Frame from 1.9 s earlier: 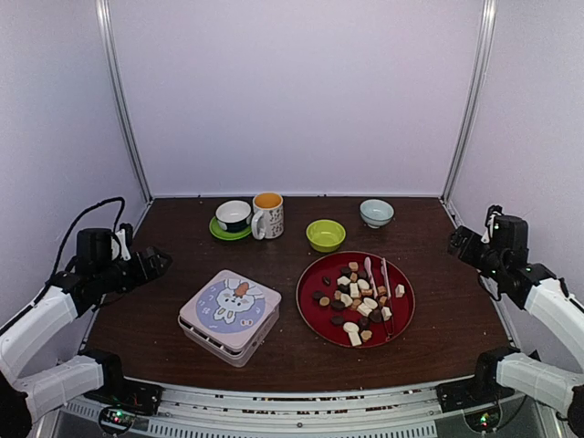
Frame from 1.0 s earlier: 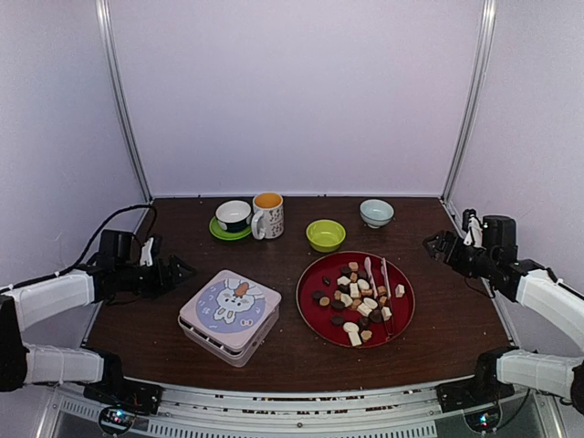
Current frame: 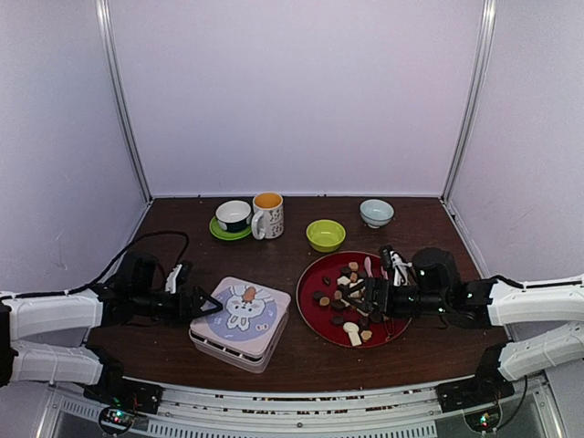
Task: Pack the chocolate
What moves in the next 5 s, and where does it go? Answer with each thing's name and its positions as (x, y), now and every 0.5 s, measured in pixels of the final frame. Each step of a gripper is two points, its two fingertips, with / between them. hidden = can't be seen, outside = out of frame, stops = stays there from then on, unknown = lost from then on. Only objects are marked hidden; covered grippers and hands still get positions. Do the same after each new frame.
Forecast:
pink bunny tin lid: (241, 314) (257, 321) (257, 322) (255, 320) (252, 318) (248, 315) (245, 310) (247, 303) (250, 300) (248, 301) (245, 306)
tin box with white dividers: (240, 328) (256, 336) stops
robot's left gripper: (204, 316)/(222, 307) (220, 334)/(241, 326) (220, 325)/(238, 316) (219, 325)/(236, 318) (219, 318)/(235, 310) (213, 313)/(230, 305) (214, 315)/(233, 309) (215, 306)/(234, 300) (217, 305)/(235, 299) (221, 309)/(236, 302) (220, 315)/(232, 307)
robot's right gripper: (342, 297)/(365, 302) (312, 314)/(337, 318) (284, 326)/(305, 331) (278, 329)/(296, 334) (275, 327)/(293, 330) (268, 320)/(287, 323) (267, 318)/(287, 321) (264, 306)/(286, 309) (265, 300)/(286, 304) (268, 307)/(288, 311) (265, 310)/(285, 313)

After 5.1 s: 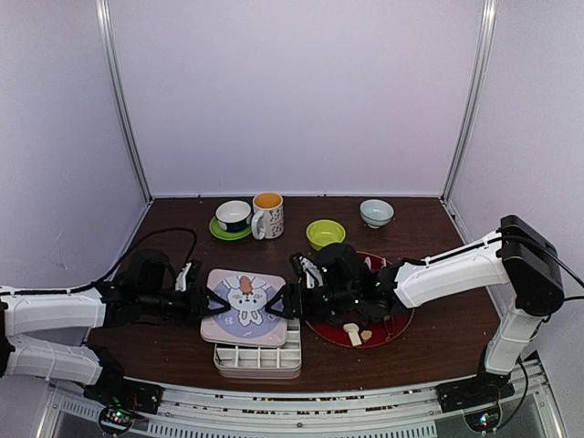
pink bunny tin lid: (245, 307) (249, 297) (247, 280) (170, 230) (152, 272) (171, 296) (179, 308) stops
robot's left gripper: (221, 313)/(230, 307) (229, 290)/(231, 287) (228, 268)/(229, 267) (162, 226)/(163, 226) (155, 269)/(157, 269) (186, 291)/(193, 293) (188, 302)/(210, 307) (174, 276)/(210, 279) (140, 259)/(172, 253) (125, 239)/(159, 238) (107, 237)/(140, 235)
robot's right gripper: (265, 310)/(285, 313) (267, 299)/(287, 302) (278, 280)/(299, 283) (293, 265)/(315, 265) (317, 251)/(340, 247) (335, 253)/(360, 248) (343, 251)/(369, 247) (347, 256)/(376, 250) (357, 260)/(392, 254) (369, 285)/(401, 280) (370, 290)/(402, 285)

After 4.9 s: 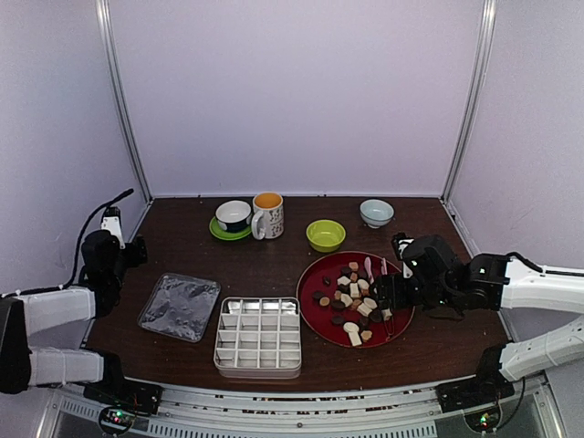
robot's left gripper: (106, 237)/(139, 235) (121, 242)/(153, 246) (121, 233)/(153, 237) stops
robot's right gripper: (370, 290)/(402, 285) (367, 287)/(399, 283) (365, 285)/(396, 280) (363, 290)/(394, 286) (369, 300)/(393, 297) (374, 296)/(397, 294) (376, 300)/(398, 297) (373, 300)/(392, 298) (376, 291)/(390, 290) (382, 290)/(394, 289) (386, 294)/(394, 293)

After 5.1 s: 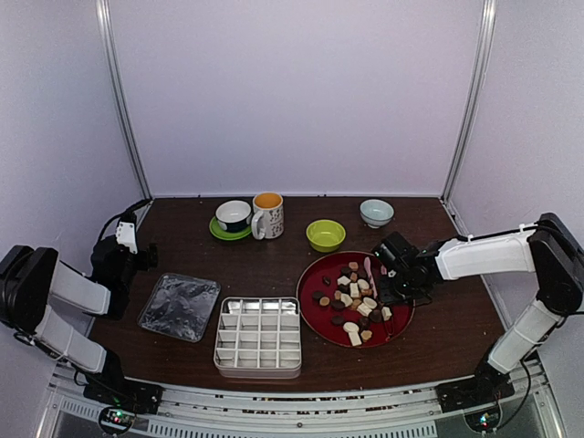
pink-tipped tongs: (381, 293) (381, 289) (387, 284) (397, 296) (397, 304) (397, 304) (390, 306) stops
robot's right gripper: (387, 294)/(394, 294) (387, 291)/(389, 291) (394, 279)/(396, 279) (404, 298)/(406, 298) (401, 306)/(403, 306) (397, 305)/(411, 302) (389, 306)/(417, 300) (394, 306)/(423, 300) (387, 299)/(414, 296) (377, 306)/(406, 305) (374, 311)/(402, 311)

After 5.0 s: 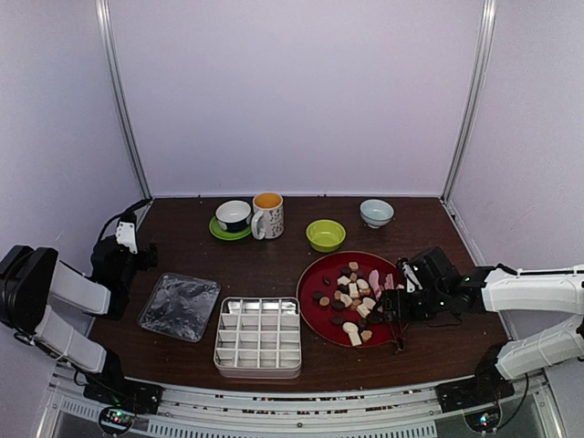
pink-tipped tongs: (390, 307) (390, 307) (390, 307) (390, 307) (390, 307) (390, 307) (396, 301) (400, 298) (405, 300) (401, 304) (399, 303)
robot's right gripper: (374, 311)/(402, 311) (373, 312)/(399, 313) (373, 313)/(399, 314) (373, 313)/(399, 314) (373, 312)/(398, 314) (376, 313)/(395, 315) (386, 309)/(398, 310) (392, 306)/(403, 306) (400, 311)/(412, 309) (392, 313)/(406, 309) (388, 311)/(406, 306)

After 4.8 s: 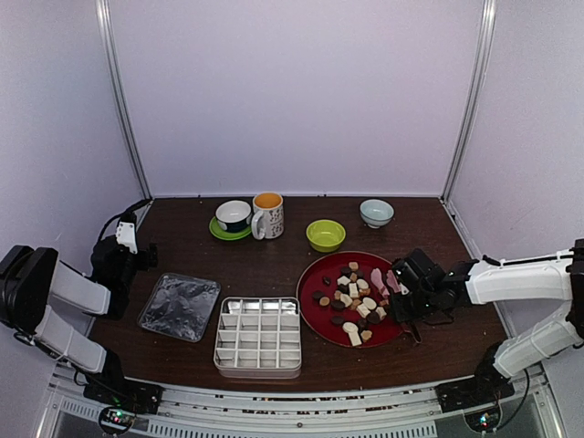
pink-tipped tongs: (399, 303) (399, 303) (399, 303) (399, 303) (399, 303) (399, 303) (399, 303) (398, 303) (396, 302) (396, 299) (400, 289)
robot's right gripper: (389, 311)/(406, 307) (385, 310)/(409, 304) (383, 302)/(417, 294) (382, 291)/(416, 283) (375, 301)/(410, 291) (392, 304)/(422, 297) (391, 313)/(415, 306) (393, 314)/(410, 311) (390, 317)/(405, 314) (392, 317)/(401, 315) (395, 304)/(401, 303)

